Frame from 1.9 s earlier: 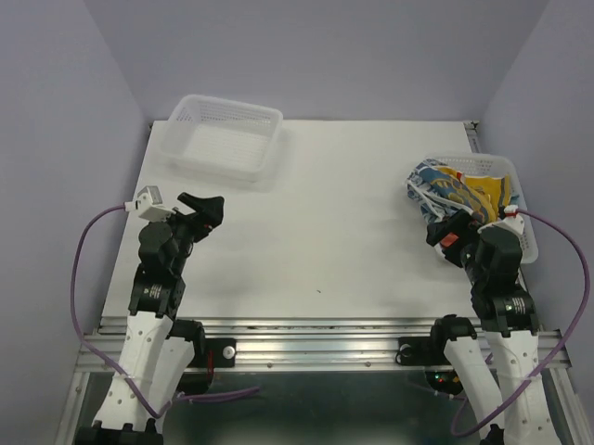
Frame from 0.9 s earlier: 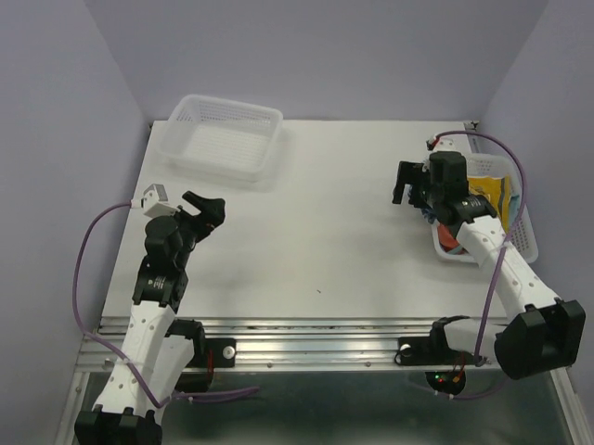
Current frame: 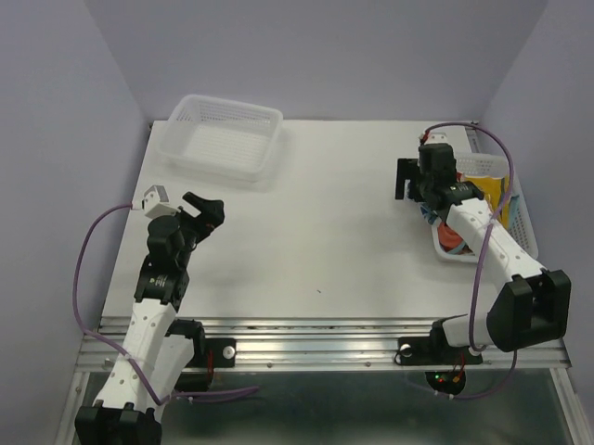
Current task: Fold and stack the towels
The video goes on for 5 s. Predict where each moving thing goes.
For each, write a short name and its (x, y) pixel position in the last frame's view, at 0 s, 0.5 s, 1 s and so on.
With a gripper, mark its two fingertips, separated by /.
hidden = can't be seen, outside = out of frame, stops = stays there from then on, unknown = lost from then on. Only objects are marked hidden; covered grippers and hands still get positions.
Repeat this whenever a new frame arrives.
blue patterned towel: (434, 192) (429, 185) (389, 139) (306, 192) (338, 222) (334, 205) (323, 200) (316, 197) stops
robot's left gripper: (198, 217)/(220, 201) (196, 216)/(218, 200) (196, 216)/(218, 200) (198, 216)/(220, 200) (217, 225)/(236, 211) (225, 231)/(245, 217) (245, 241)/(267, 229) (258, 241)/(280, 233) (260, 241)/(279, 234) (263, 243)/(274, 239) (268, 241)/(268, 241)
robot's right gripper: (403, 187)/(434, 188) (418, 152)/(418, 152) (404, 38)/(404, 38) (343, 127)/(343, 127) (395, 195)/(395, 195) (369, 121)/(369, 121) (329, 140)/(355, 148) (355, 203)/(382, 212) (356, 207)/(383, 216) (356, 211)/(383, 219) (348, 220)/(376, 226)

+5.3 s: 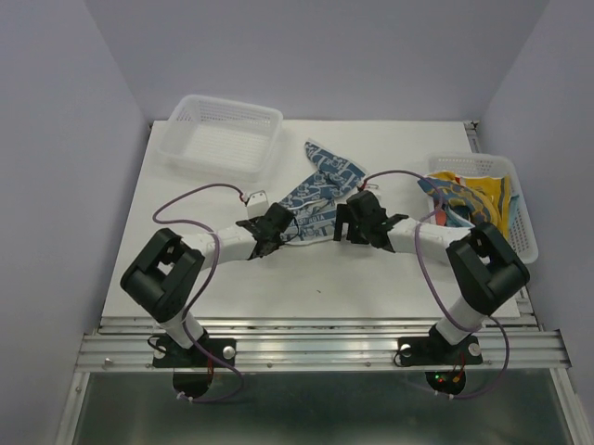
blue patterned towel: (316, 197) (315, 200) (328, 207) (349, 217) (343, 238) (337, 235) (339, 227) (340, 214) (340, 218) (340, 231) (341, 241)
robot's left gripper: (269, 243)/(269, 243) (272, 248)/(272, 248) (283, 233)/(283, 233) (299, 193)/(299, 193) (282, 199)/(282, 199) (283, 200)/(283, 200) (301, 164)/(301, 164) (303, 139)/(303, 139) (303, 143)/(303, 143) (300, 191)/(300, 191) (299, 227)/(299, 227)
robot's right gripper: (337, 233)/(364, 235) (341, 235)/(346, 236) (351, 210)/(351, 210) (382, 162)/(382, 162) (414, 174)/(414, 174) (401, 177)/(401, 177) (392, 157)/(392, 157) (387, 145)/(387, 145) (379, 153)/(379, 153) (381, 192)/(381, 192) (380, 230)/(380, 230)

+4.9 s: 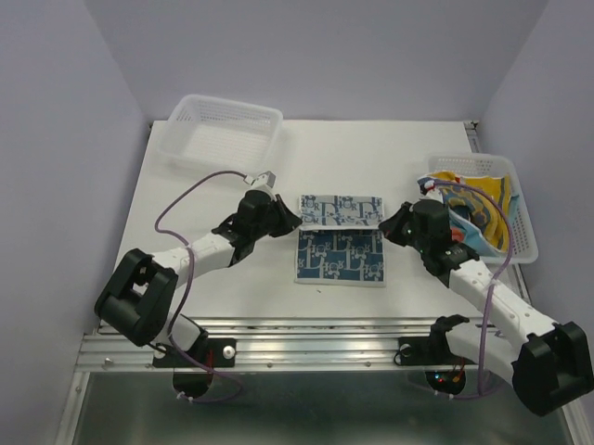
blue patterned towel: (341, 241) (341, 243) (341, 246) (341, 247) (341, 247) (341, 247) (341, 247) (341, 247) (341, 244) (341, 251) (341, 257)
robot's left gripper: (300, 220)/(300, 220) (299, 243)/(299, 243) (301, 242)/(301, 242) (300, 261)/(300, 261) (282, 263)/(307, 257) (280, 218)/(306, 212) (291, 214)/(308, 212) (305, 211)/(305, 211) (304, 209)/(304, 209) (303, 228)/(303, 228) (301, 247)/(301, 247)
robot's right gripper: (381, 223)/(381, 223) (380, 242)/(380, 242) (382, 250)/(382, 250) (377, 272)/(377, 272) (367, 266)/(390, 275) (365, 225)/(393, 234) (373, 212)/(394, 219) (379, 214)/(385, 216) (379, 206)/(379, 206) (382, 223)/(382, 223) (383, 246)/(383, 246)

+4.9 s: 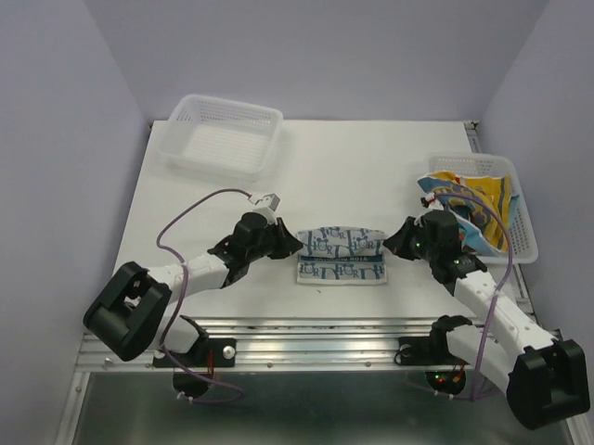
blue patterned towel: (342, 257) (341, 259) (340, 260) (340, 262) (341, 262) (340, 259) (317, 220) (292, 177) (280, 148) (266, 134) (249, 139)
robot's left gripper: (301, 244)/(301, 244) (300, 258)/(300, 258) (296, 281)/(312, 281) (284, 273)/(309, 270) (294, 265)/(312, 262) (308, 257)/(308, 257) (299, 211)/(299, 211) (261, 146)/(261, 146) (262, 110)/(262, 110) (230, 102)/(230, 102) (220, 126)/(220, 126)
robot's right gripper: (383, 242)/(383, 242) (384, 255)/(384, 255) (379, 264)/(390, 270) (374, 261)/(396, 270) (373, 262)/(396, 270) (372, 258)/(395, 266) (371, 255)/(394, 261) (370, 255)/(393, 261) (370, 257)/(393, 263) stops

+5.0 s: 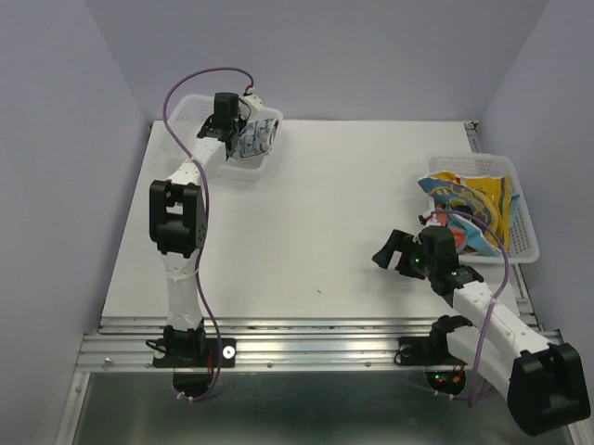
blue patterned towel: (249, 139) (235, 148) (232, 148) (228, 147) stops
yellow and blue HELLO towel: (474, 200) (475, 200) (476, 201) (478, 201) (477, 199) (470, 195) (469, 192) (453, 188) (396, 194) (284, 187) (288, 214)
robot's left gripper: (220, 126)/(220, 126) (217, 132)/(217, 132) (200, 118)/(223, 134) (202, 81)/(238, 83) (261, 222)/(289, 221) (260, 213)/(288, 210) (255, 212)/(284, 209) (254, 212)/(283, 208) (241, 216)/(269, 207) (215, 233)/(239, 217) (206, 240)/(227, 220)
robot's right gripper: (372, 257)/(396, 264) (373, 260)/(398, 268) (376, 260)/(401, 268) (383, 221)/(409, 232) (437, 188)/(465, 209) (459, 184)/(482, 208) (465, 197)/(468, 200) (460, 169)/(460, 169) (383, 172)/(384, 172) (292, 151)/(292, 151) (368, 207)/(393, 210)

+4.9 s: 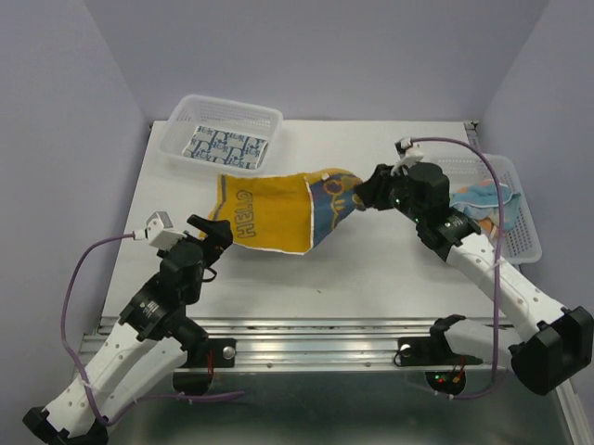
yellow and blue HELLO towel: (283, 209) (302, 229) (305, 234) (307, 237) (311, 240) stops
robot's left gripper: (205, 240)/(227, 221) (219, 241)/(243, 223) (255, 238)/(281, 227) (293, 259)/(319, 253) (312, 266)/(340, 264) (233, 267)/(257, 249) (243, 262)/(259, 250) (244, 263)/(263, 252) (243, 259)/(264, 247) (262, 255)/(283, 246) (261, 259)/(283, 250)
robot's right gripper: (355, 186)/(365, 185) (353, 209)/(380, 210) (334, 236)/(360, 238) (322, 215)/(348, 215) (326, 193)/(352, 190) (308, 270)/(335, 258) (305, 312)/(330, 294) (304, 310)/(330, 292) (315, 254)/(345, 247) (305, 202)/(333, 196) (310, 200)/(337, 195)

